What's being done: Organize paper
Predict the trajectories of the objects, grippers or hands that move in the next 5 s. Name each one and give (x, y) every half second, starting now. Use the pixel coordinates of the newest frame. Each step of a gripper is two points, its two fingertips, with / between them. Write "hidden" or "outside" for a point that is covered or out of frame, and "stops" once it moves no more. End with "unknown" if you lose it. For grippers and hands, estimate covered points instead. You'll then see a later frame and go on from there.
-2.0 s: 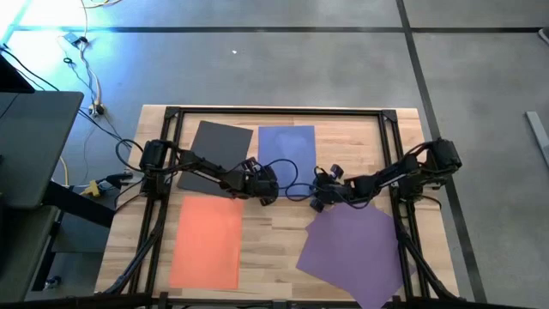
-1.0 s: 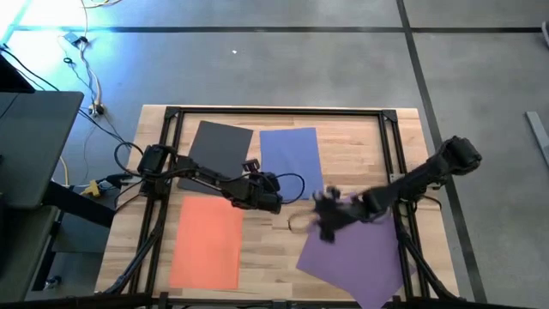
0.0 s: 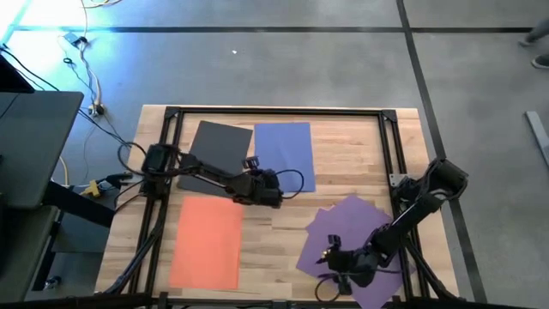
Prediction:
purple paper sheet: (350, 253) (346, 253) (341, 252) (335, 263) (341, 266) (345, 268) (345, 268) (339, 245) (334, 222) (331, 207) (333, 204)
robot's left gripper: (263, 171)/(263, 171) (263, 170)/(263, 170) (263, 169)/(263, 169) (266, 230)/(266, 231) (289, 253)/(284, 260) (295, 256)/(287, 269) (308, 249)/(305, 259) (305, 241)/(305, 241) (302, 232)/(302, 232) (305, 223)/(305, 223) (310, 220)/(310, 220)
robot's right gripper: (317, 275)/(315, 264) (305, 271)/(304, 260) (300, 265)/(300, 264) (310, 292)/(310, 292) (316, 295)/(316, 295) (318, 295)/(318, 295) (317, 294)/(317, 294) (316, 286)/(316, 286) (328, 250)/(326, 243) (345, 249)/(346, 234) (338, 252)/(338, 241)

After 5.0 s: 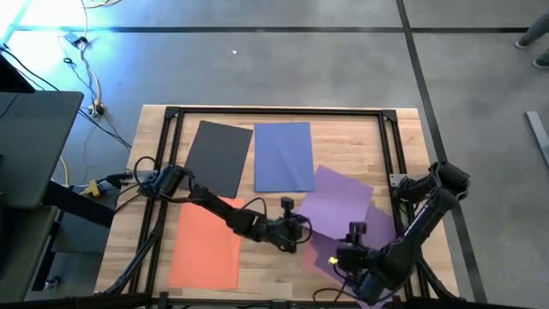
purple paper sheet: (333, 204) (335, 207) (345, 195) (355, 175) (349, 172) (347, 163) (347, 161) (348, 159) (350, 159) (354, 158) (355, 158)
purple paper sheet: (359, 251) (359, 251) (359, 251) (358, 238) stops
purple paper sheet: (360, 243) (360, 243) (360, 243) (359, 232) stops
pink paper: (349, 248) (349, 248) (349, 248) (345, 233) stops
robot's left gripper: (310, 220)/(310, 220) (312, 224)/(312, 224) (307, 231)/(306, 237) (295, 220)/(294, 225) (290, 214)/(290, 220) stops
robot's right gripper: (338, 252)/(338, 241) (332, 231)/(333, 227) (353, 211)/(353, 211) (370, 191)/(370, 191) (359, 183)/(359, 183) (358, 173)/(358, 173) (357, 175)/(357, 175) (359, 175)/(359, 175) (359, 181)/(361, 175) (369, 182)/(369, 176) (371, 186)/(372, 180)

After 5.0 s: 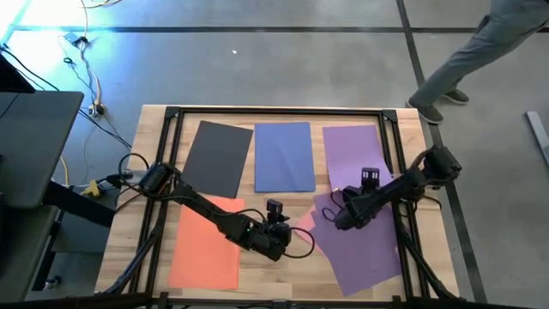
purple paper sheet: (358, 238) (358, 238) (358, 238) (358, 238) (358, 238) (356, 239) (328, 257) (320, 250) (320, 250) (319, 248) (317, 245)
purple paper sheet: (357, 243) (357, 243) (357, 243) (357, 243) (357, 243) (356, 244) (326, 262) (318, 257) stops
purple paper sheet: (359, 232) (359, 232) (359, 232) (359, 232) (359, 232) (358, 233) (330, 251) (323, 245) (323, 245) (322, 244) (320, 242)
pink paper: (345, 233) (345, 233) (345, 233) (345, 233) (345, 233) (344, 233) (315, 250) (308, 245) (308, 245) (307, 244) (305, 242)
robot's left gripper: (290, 218)/(289, 224) (290, 218)/(289, 224) (282, 199)/(282, 201) (276, 192)/(276, 192) (276, 195)/(276, 195) (271, 205)/(271, 205) (271, 209)/(271, 209) (279, 227)/(279, 227) (294, 251)/(294, 251) stops
robot's right gripper: (371, 186)/(372, 180) (364, 196)/(365, 185) (344, 188)/(349, 185) (345, 177)/(346, 177) (342, 175)/(343, 174) (337, 229)/(338, 228) (307, 241)/(307, 241) (311, 291)/(311, 288) outside/(312, 304) (309, 307)/(307, 300) (308, 302)/(308, 302)

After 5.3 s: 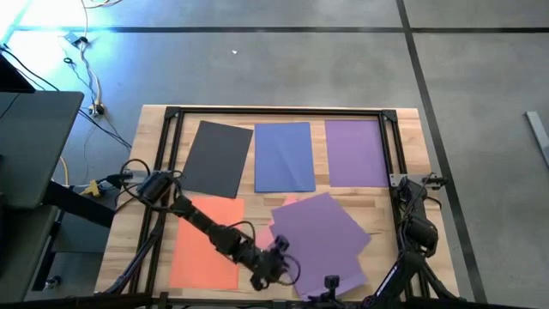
robot's left gripper: (290, 267)/(289, 270) (300, 280)/(294, 289) (302, 280)/(296, 289) (302, 282)/(299, 286) (301, 280)/(301, 280) (300, 281)/(300, 281) (301, 267)/(301, 267) (301, 240)/(301, 240) (299, 249)/(299, 249) stops
robot's right gripper: (308, 298)/(308, 298) (306, 289)/(306, 289) (304, 288)/(304, 288) (302, 286)/(302, 286) (304, 291)/(304, 289) (308, 298)/(312, 283) (302, 283)/(304, 270) (302, 281)/(303, 274) (301, 280)/(301, 280) (310, 292)/(311, 279) (314, 293)/(313, 280)

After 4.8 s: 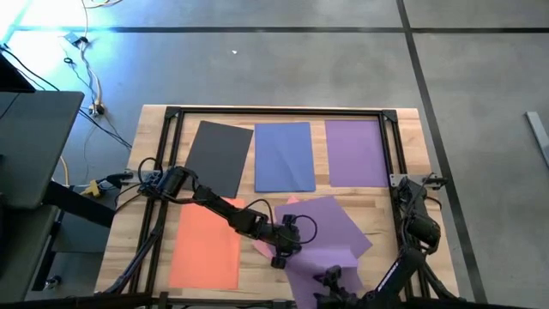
purple paper sheet: (315, 240) (315, 239) (315, 239) (314, 238) (311, 228) (309, 220) stops
purple paper sheet: (315, 256) (315, 256) (315, 256) (314, 253) (313, 243) (312, 231) stops
purple paper sheet: (319, 244) (319, 244) (319, 244) (318, 242) (316, 233) (314, 221) stops
pink paper: (305, 243) (305, 243) (305, 243) (304, 242) (301, 234) (299, 223) stops
robot's left gripper: (299, 249)/(299, 249) (299, 249)/(299, 249) (299, 249)/(299, 249) (299, 249)/(299, 249) (300, 240)/(300, 240) (277, 253)/(277, 253) (294, 256)/(291, 262) (300, 249)/(297, 256) stops
robot's right gripper: (313, 292)/(313, 277) (312, 284)/(312, 273) (312, 284)/(312, 273) (311, 279)/(311, 267) (313, 257)/(313, 257) (313, 260)/(313, 260) (310, 260)/(310, 260) (309, 262)/(309, 262) (308, 262)/(308, 262) (311, 259)/(316, 247) (310, 240)/(310, 240)

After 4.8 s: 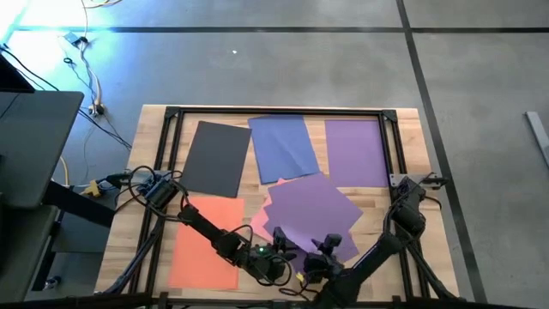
purple paper sheet: (311, 218) (311, 222) (303, 209) (311, 153) (333, 135) (358, 138) (369, 125) (359, 134) (354, 144) stops
robot's left gripper: (299, 248)/(297, 255) (290, 258)/(291, 264) (285, 246)/(286, 252) (285, 252)/(285, 258) (284, 251)/(284, 257) (292, 243)/(291, 250) (296, 240)/(295, 246) stops
robot's right gripper: (309, 245)/(312, 239) (315, 243)/(315, 243) (297, 210)/(297, 210) (299, 142)/(299, 142) (323, 110)/(323, 110) (355, 122)/(355, 122) (372, 109)/(372, 109) (345, 146)/(345, 146) (352, 156)/(352, 156) stops

